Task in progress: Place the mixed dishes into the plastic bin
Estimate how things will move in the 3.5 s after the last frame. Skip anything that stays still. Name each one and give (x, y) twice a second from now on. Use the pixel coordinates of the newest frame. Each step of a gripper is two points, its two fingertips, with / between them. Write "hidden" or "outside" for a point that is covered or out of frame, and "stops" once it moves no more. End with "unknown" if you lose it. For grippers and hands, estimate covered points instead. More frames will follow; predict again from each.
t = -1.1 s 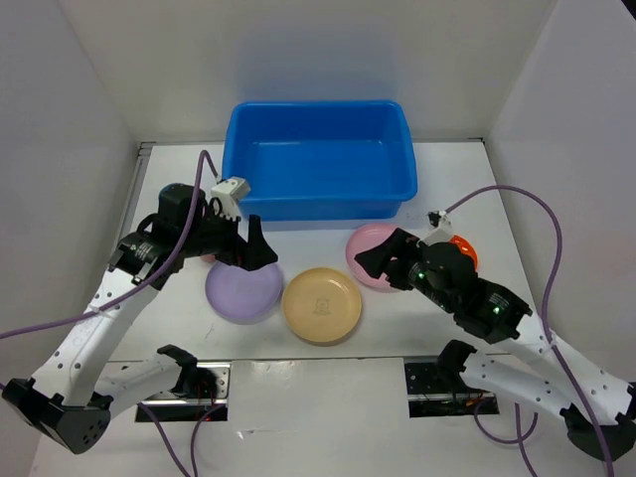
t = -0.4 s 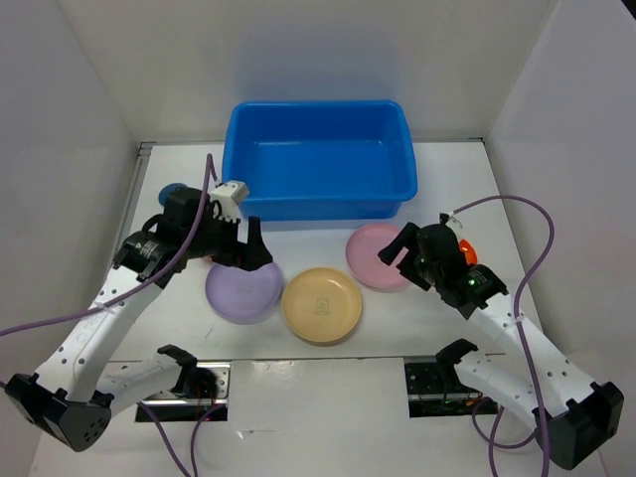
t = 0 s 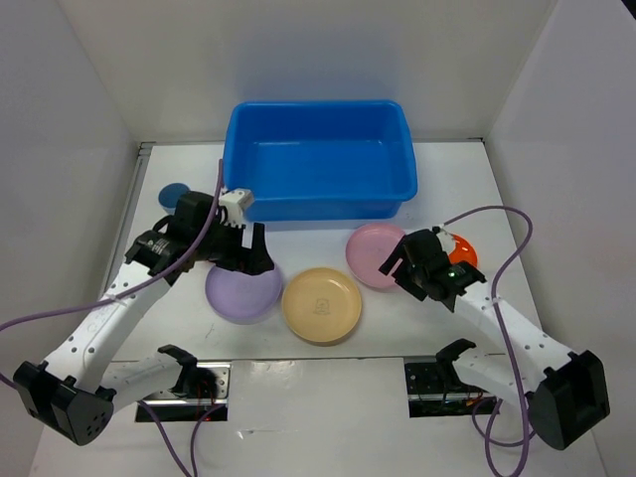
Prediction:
pink plate: (380, 255) (380, 255) (377, 256) (360, 252) (342, 222) (320, 169) (310, 151) (312, 164)
tan plate: (322, 305) (322, 305) (320, 307) (311, 320) stops
robot's left gripper: (245, 258)/(272, 265) (250, 260)/(276, 267) (253, 261)/(279, 268) (253, 261)/(279, 268) (250, 257)/(277, 263) (235, 237)/(263, 245) (233, 247)/(261, 254) (232, 249)/(260, 256)
robot's right gripper: (382, 269)/(404, 285) (382, 281)/(402, 295) (389, 283)/(396, 288) (398, 275)/(398, 275) (383, 254)/(383, 254) (349, 164)/(349, 164) (343, 159)/(343, 159) (345, 179)/(345, 179)

